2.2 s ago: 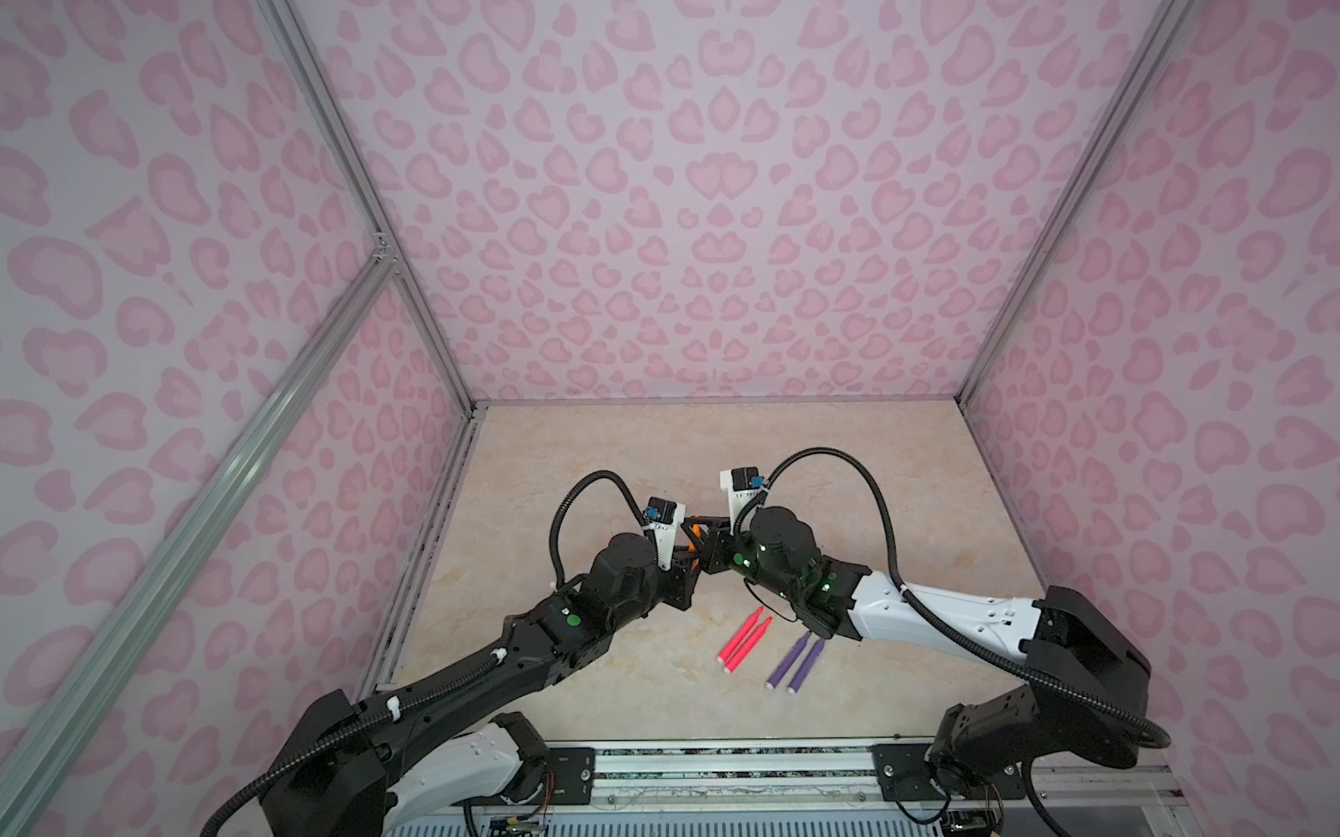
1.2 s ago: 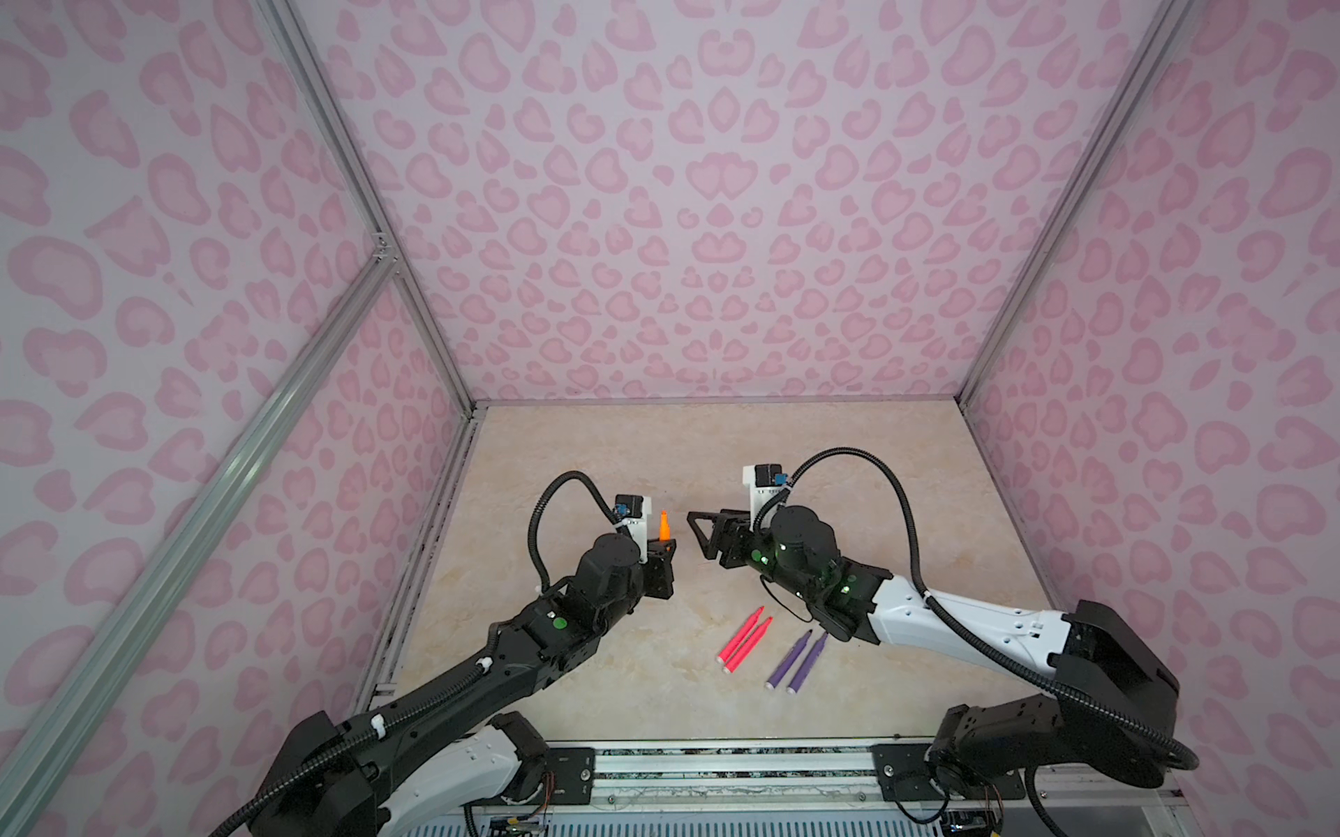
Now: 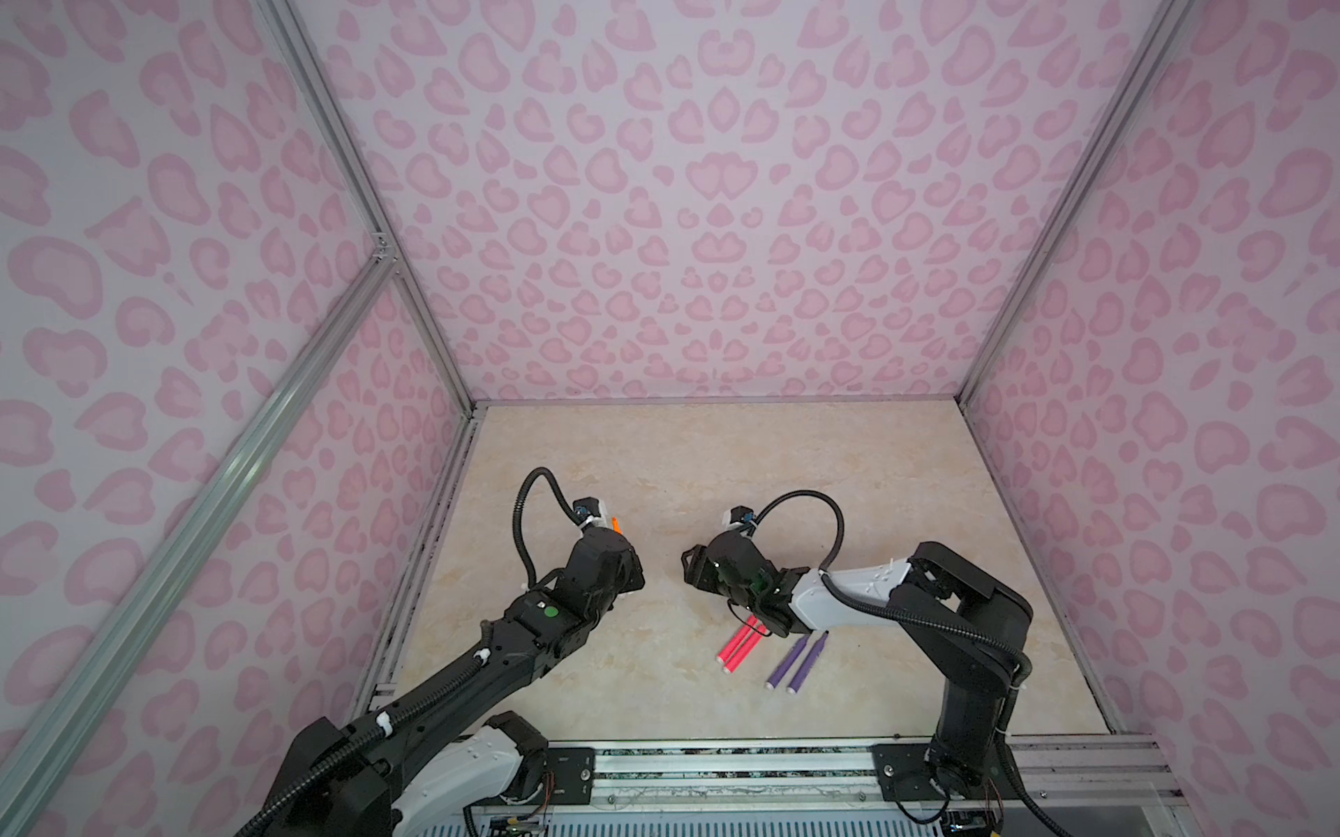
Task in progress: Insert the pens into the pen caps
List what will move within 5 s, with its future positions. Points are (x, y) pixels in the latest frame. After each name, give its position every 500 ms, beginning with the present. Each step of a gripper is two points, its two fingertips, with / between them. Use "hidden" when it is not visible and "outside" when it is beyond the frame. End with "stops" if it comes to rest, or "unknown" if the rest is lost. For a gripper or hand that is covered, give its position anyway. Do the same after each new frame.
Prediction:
orange pen: (622, 557) (622, 557) (614, 557) (613, 557) (615, 559) (616, 559) (624, 558) (638, 557) (670, 562) (706, 569) (704, 569)
robot's left gripper: (622, 548)/(629, 547) (622, 549)/(629, 548) (614, 542)/(621, 540) (613, 544)/(620, 543) (614, 546)/(621, 544) (614, 546)/(622, 544) (615, 546)/(622, 544) (635, 547)/(642, 546) (702, 561)/(708, 564) stops
robot's right gripper: (683, 556)/(713, 564) (674, 550)/(703, 558) (675, 551)/(705, 554) (680, 555)/(708, 553) (687, 562)/(706, 559) (692, 563)/(706, 561) (695, 563)/(701, 562) (717, 525)/(723, 524) (771, 485)/(777, 486) (721, 491)/(727, 491) (707, 497)/(713, 497)

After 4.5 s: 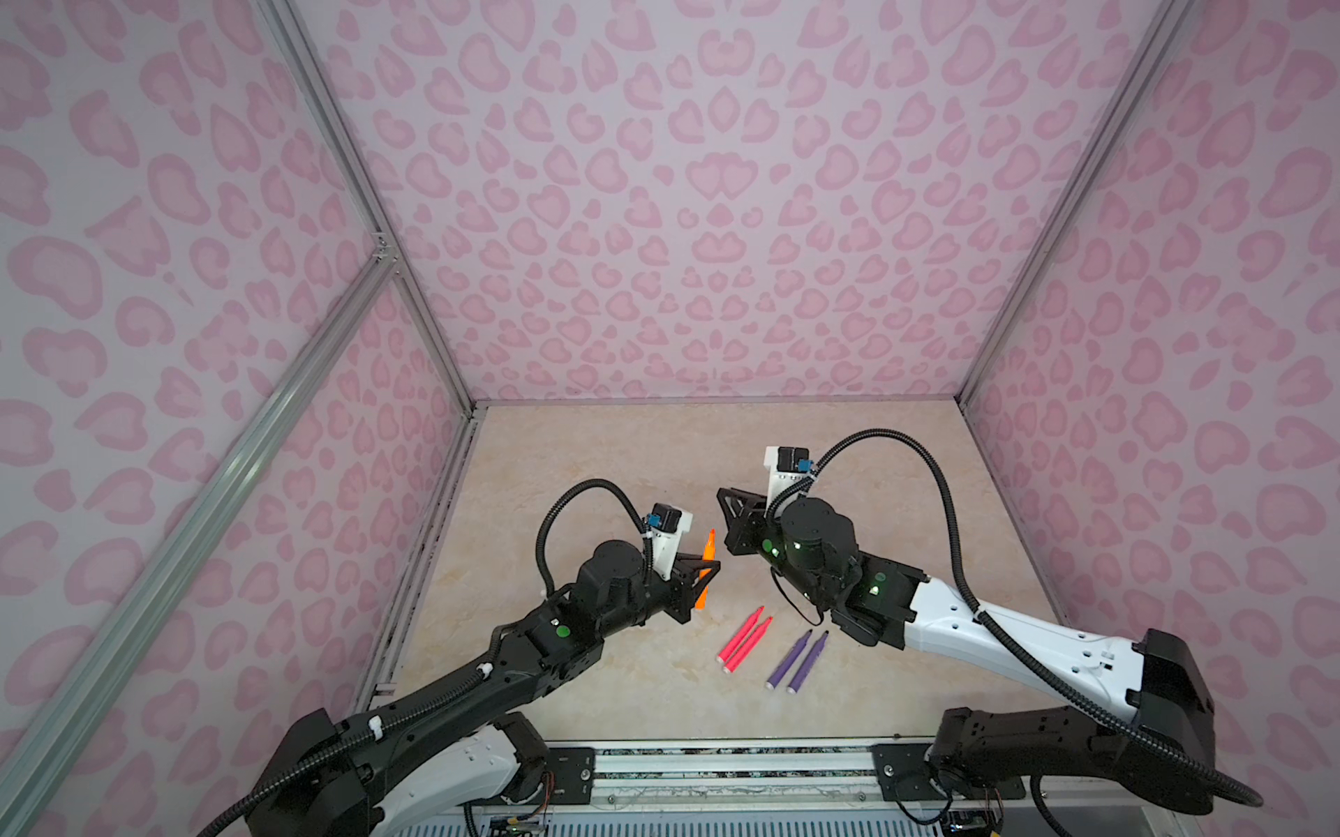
robot's left gripper: (713, 563)/(719, 566) (711, 560)/(717, 563) (705, 556)/(711, 559) (697, 555)/(704, 557) (692, 561)/(698, 563) (693, 561)/(698, 563) (694, 556)/(700, 558) (690, 549)/(696, 551) (690, 549)/(696, 551) (691, 554)/(698, 557) (692, 566)/(697, 569)
robot's right gripper: (721, 491)/(727, 491) (707, 497)/(713, 497) (696, 510)/(702, 510) (690, 515)/(696, 515) (686, 526)/(691, 526) (686, 525)/(691, 524) (677, 503)/(710, 500) (667, 500)/(693, 498) (668, 498)/(680, 497) (676, 506)/(681, 506) (677, 521)/(682, 520)

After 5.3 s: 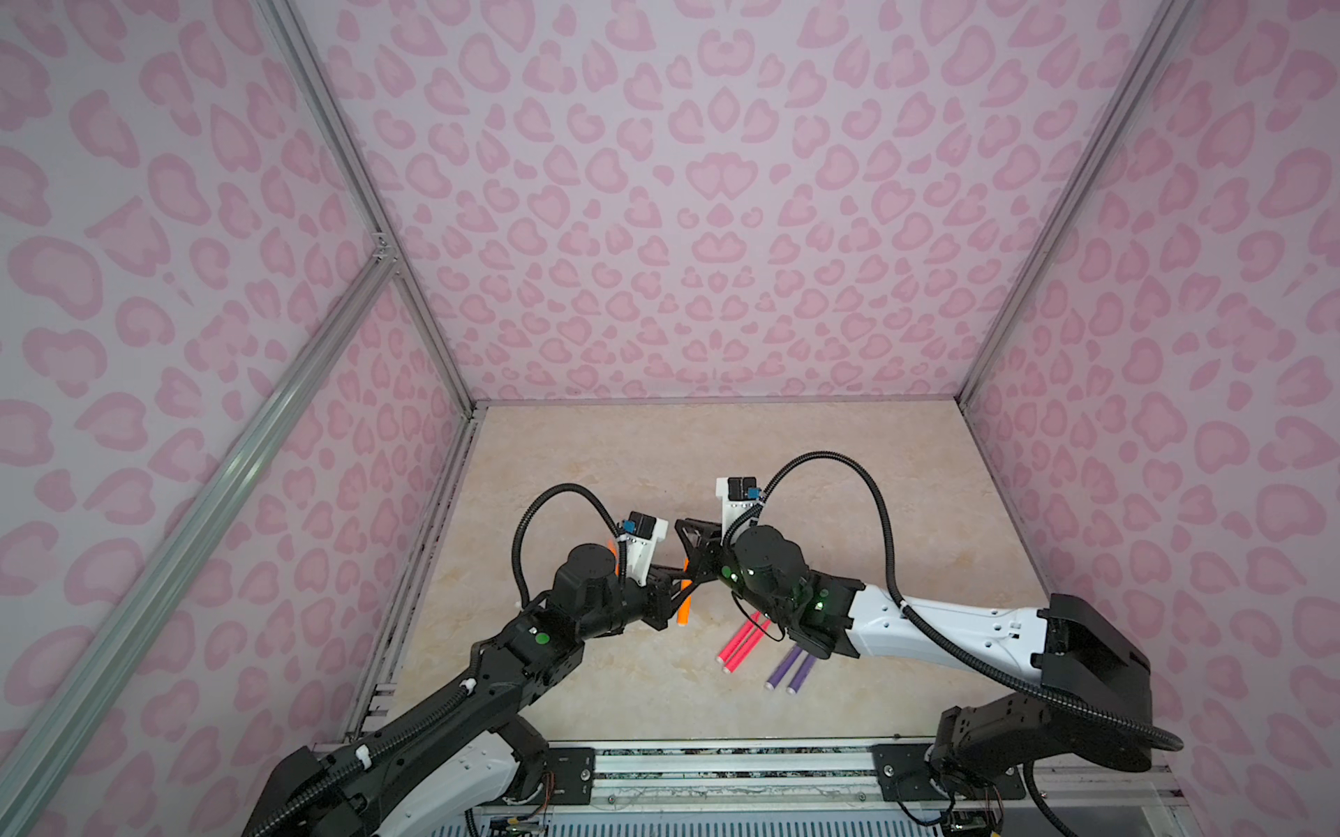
orange pen: (685, 590) (683, 599) (680, 605) (661, 586) (640, 566) stops
robot's left gripper: (692, 572)/(697, 574) (691, 585)/(696, 587) (686, 588)/(691, 591) (689, 583)/(694, 586) (635, 554)/(643, 553) (636, 563)/(643, 562) (640, 566)/(649, 565) (647, 568)/(670, 569) (733, 584)/(753, 598) (735, 617)/(751, 631) (730, 621)/(746, 635)
robot's right gripper: (676, 528)/(680, 527) (676, 542)/(681, 542) (674, 549)/(679, 549) (681, 544)/(689, 543) (741, 528)/(769, 531) (758, 519)/(788, 524) (772, 509)/(803, 516) (796, 501)/(830, 510) (829, 497)/(863, 510) stops

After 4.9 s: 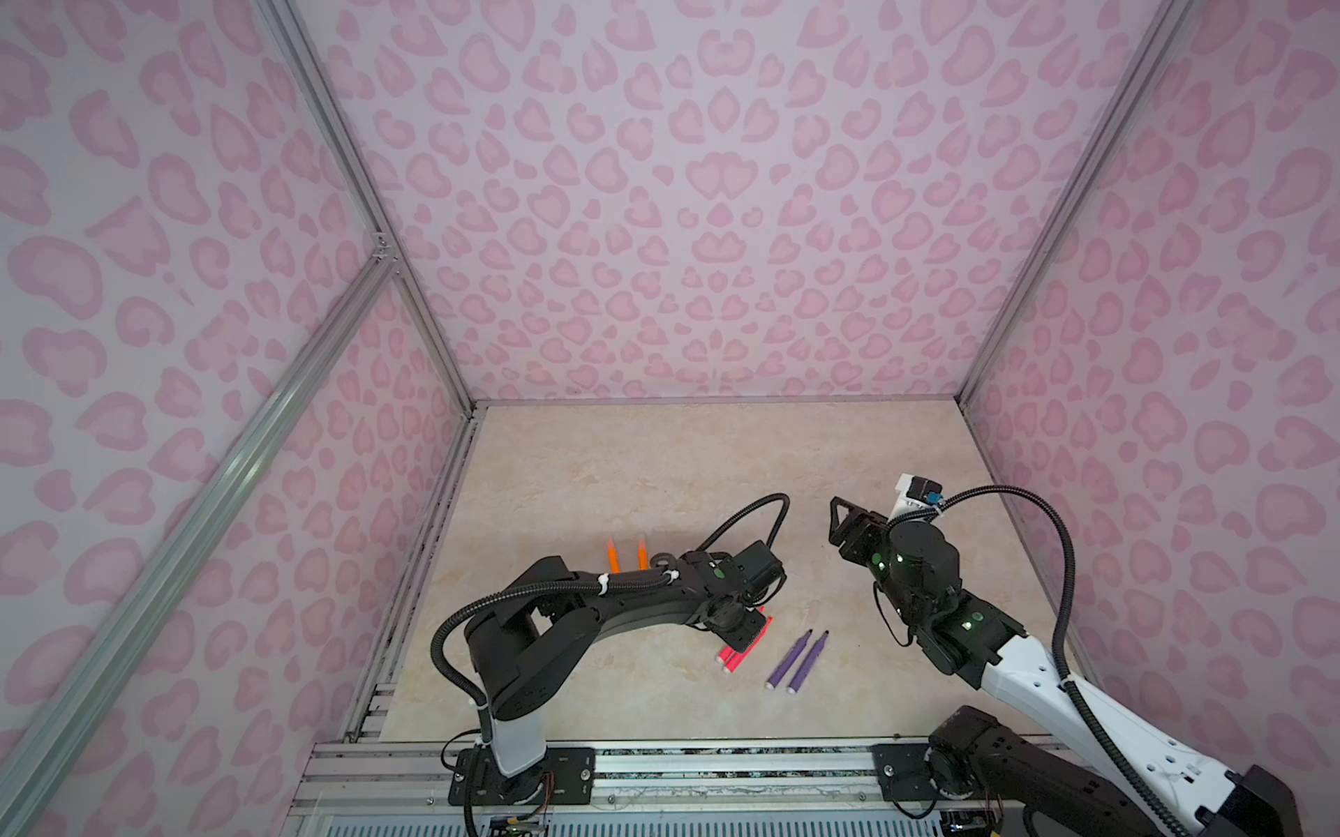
pink pen: (739, 634) (737, 632) (735, 632) (714, 605) (693, 578) (687, 569) (691, 574) (694, 577) (689, 581) (681, 585) (671, 578)
robot's left gripper: (732, 621)/(748, 635) (728, 622)/(742, 635) (727, 623)/(740, 635) (717, 612)/(722, 615) (686, 571)/(692, 574) (685, 565)/(691, 567) (690, 568)/(696, 571) (698, 569)/(706, 573) (684, 570)/(702, 579) (684, 574)/(694, 580) (683, 576)/(688, 579)
robot's right gripper: (834, 500)/(867, 514) (833, 502)/(866, 515) (829, 501)/(861, 514) (829, 497)/(860, 510) (735, 518)/(771, 517) (676, 540)/(709, 533) (679, 538)/(696, 536) (686, 538)/(691, 537) (675, 544)/(680, 543) (669, 550)/(674, 550) (662, 554)/(675, 552)

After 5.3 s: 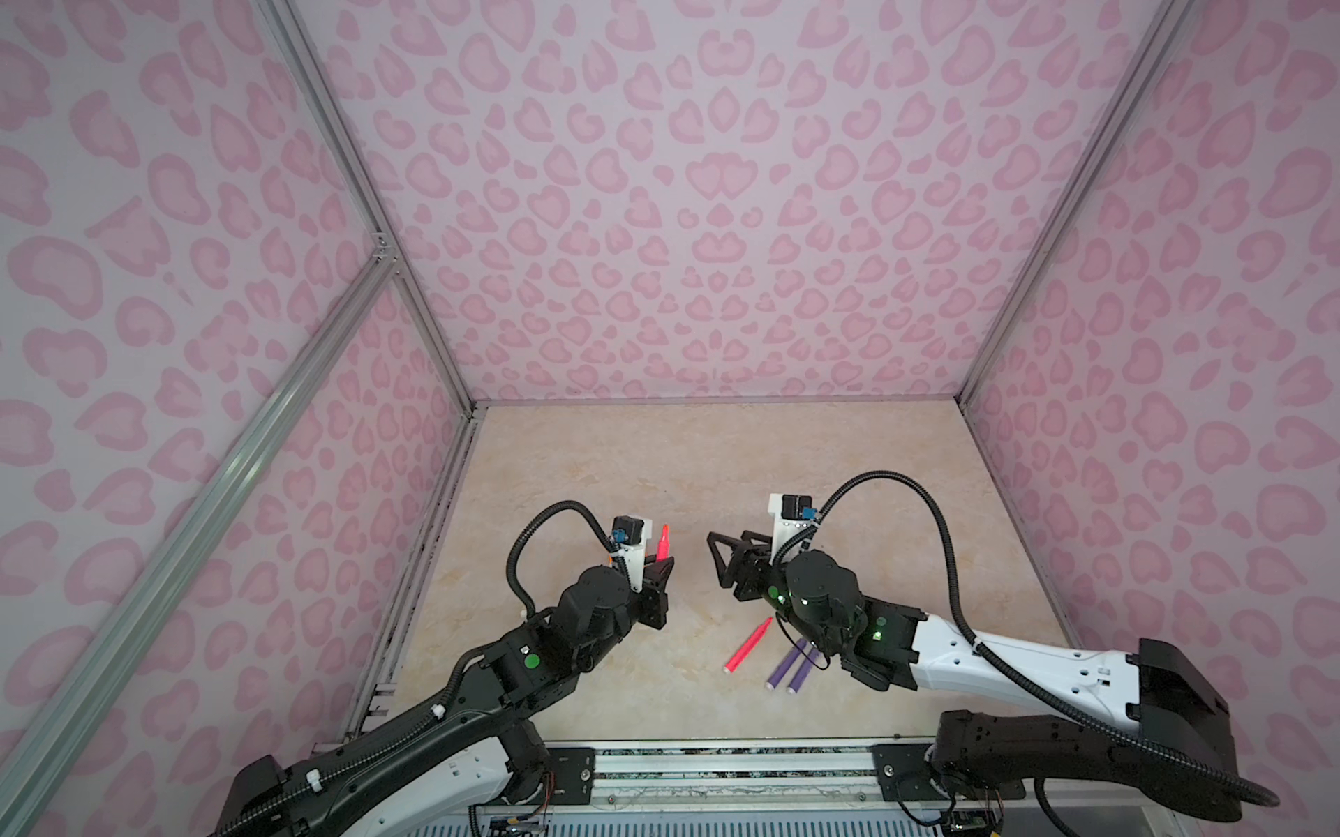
pink pen: (660, 565) (640, 557) (640, 557) (641, 557) (641, 557) (641, 557) (641, 557) (643, 557) (678, 569) (706, 584) (703, 582)
clear pen cap: hidden (752, 588) hidden hidden hidden hidden hidden hidden hidden (752, 517) (714, 525)
robot's left gripper: (664, 557)/(672, 560) (635, 553)/(643, 553) (636, 553)/(644, 553) (638, 553)/(645, 553) (638, 553)/(646, 553) (639, 554)/(647, 554) (640, 553)/(647, 554) (641, 554)/(649, 554) (684, 566)/(691, 569) (713, 584)/(719, 589) (711, 580)/(717, 585)
robot's right gripper: (711, 535)/(742, 534) (771, 533)/(796, 539) (761, 556)/(783, 559) (754, 569)/(773, 571) (757, 573)/(773, 574) (757, 575)/(771, 577) (758, 575)/(768, 576) (762, 574)/(764, 574) (776, 536)/(780, 537) (751, 508)/(754, 508) (713, 515)/(716, 514)

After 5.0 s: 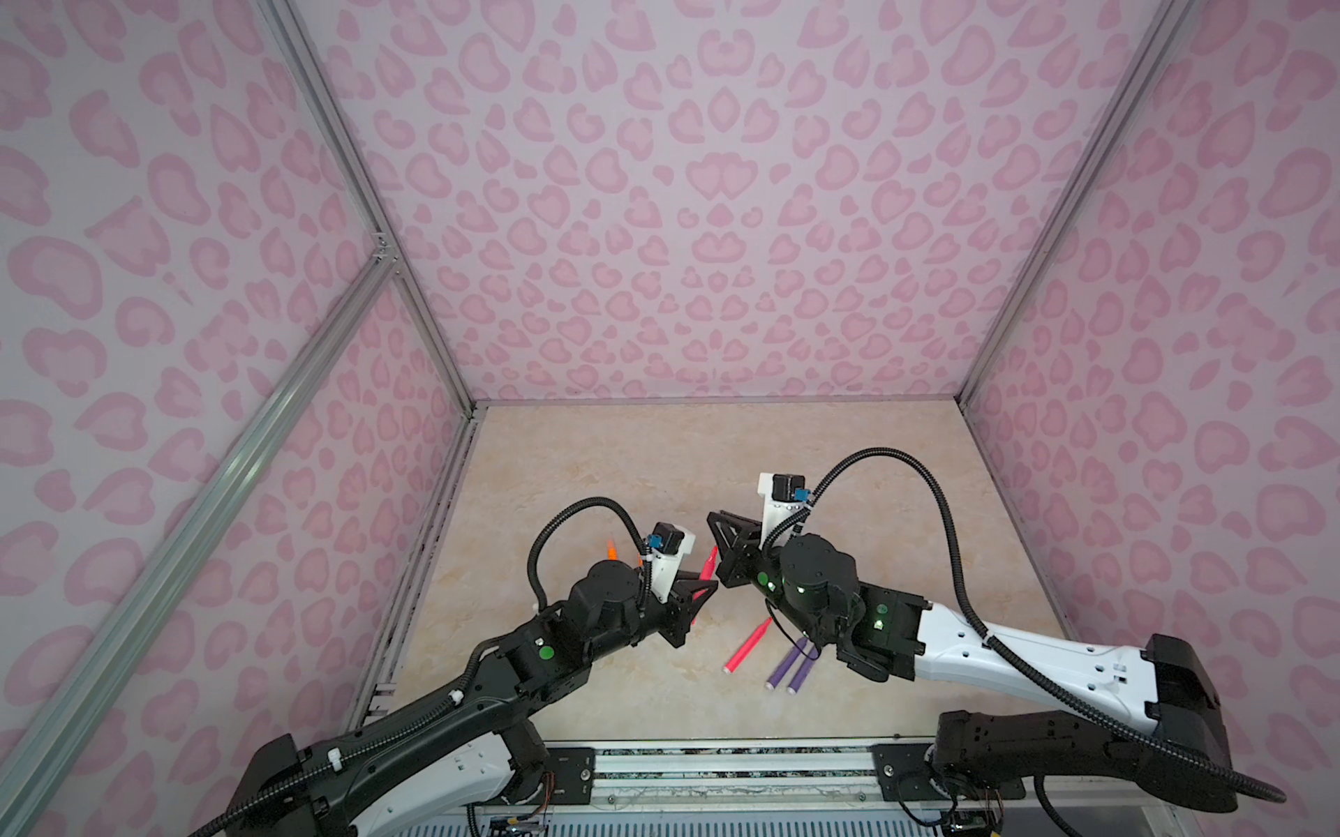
pink pen: (703, 582) (697, 580) (690, 579) (682, 577) stops
clear pen cap: (714, 525) (708, 533) (700, 537) (691, 536) (682, 534) stops
robot's left gripper: (711, 580)/(717, 585) (706, 575)/(712, 580) (694, 571)/(701, 574) (681, 565)/(688, 568) stops
robot's right gripper: (713, 515)/(716, 514) (707, 523)/(710, 523) (697, 535)/(700, 534) (682, 547)/(683, 547) (690, 541)/(703, 540) (668, 503)/(697, 501) (671, 508)/(683, 507) (674, 517)/(679, 516) (680, 523)/(684, 522) (669, 512)/(674, 512) (671, 526)/(676, 525)

